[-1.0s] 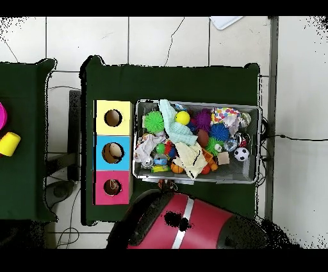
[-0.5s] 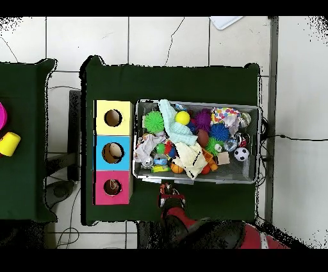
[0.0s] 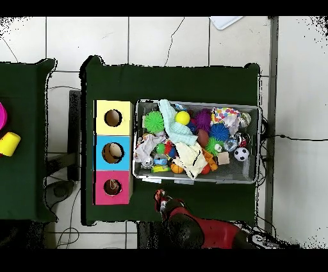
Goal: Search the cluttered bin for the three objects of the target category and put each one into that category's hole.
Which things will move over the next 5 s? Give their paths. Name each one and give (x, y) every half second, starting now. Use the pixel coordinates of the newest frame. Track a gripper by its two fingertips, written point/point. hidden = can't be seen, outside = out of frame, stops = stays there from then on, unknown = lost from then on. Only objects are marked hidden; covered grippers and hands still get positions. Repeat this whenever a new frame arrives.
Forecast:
crumpled orange wrapper: (160, 195) (150, 201) (146, 204) (145, 200) (139, 193) (131, 190) (122, 189) (117, 191) (116, 188) (115, 185) (111, 184)
gripper: (165, 194)/(166, 194) (155, 199)/(155, 199) (152, 201)/(152, 201) (151, 197)/(151, 197) (146, 189)/(146, 189) (136, 186)/(136, 186) (129, 186)/(130, 186) (126, 187)/(126, 187) (124, 186)/(125, 186) (122, 180)/(122, 180) (118, 179)/(118, 179)

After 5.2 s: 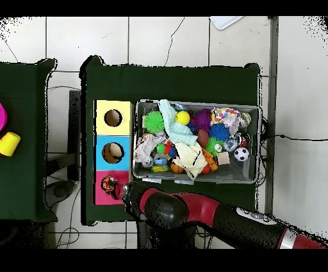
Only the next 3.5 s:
crumpled orange wrapper: (109, 184) (105, 188) (106, 188) (98, 193) (101, 189) (105, 188) (112, 187) (112, 188)
yellow cup: (9, 144) (9, 144) (10, 144) (11, 145) (10, 144) (6, 141) (2, 137) (2, 137)
gripper: (115, 180)/(115, 180) (110, 184)/(110, 184) (113, 185)/(113, 185) (112, 186)/(115, 185) (109, 186)/(118, 185) (111, 186)/(120, 185) (114, 184)/(123, 183) (123, 183)/(132, 183)

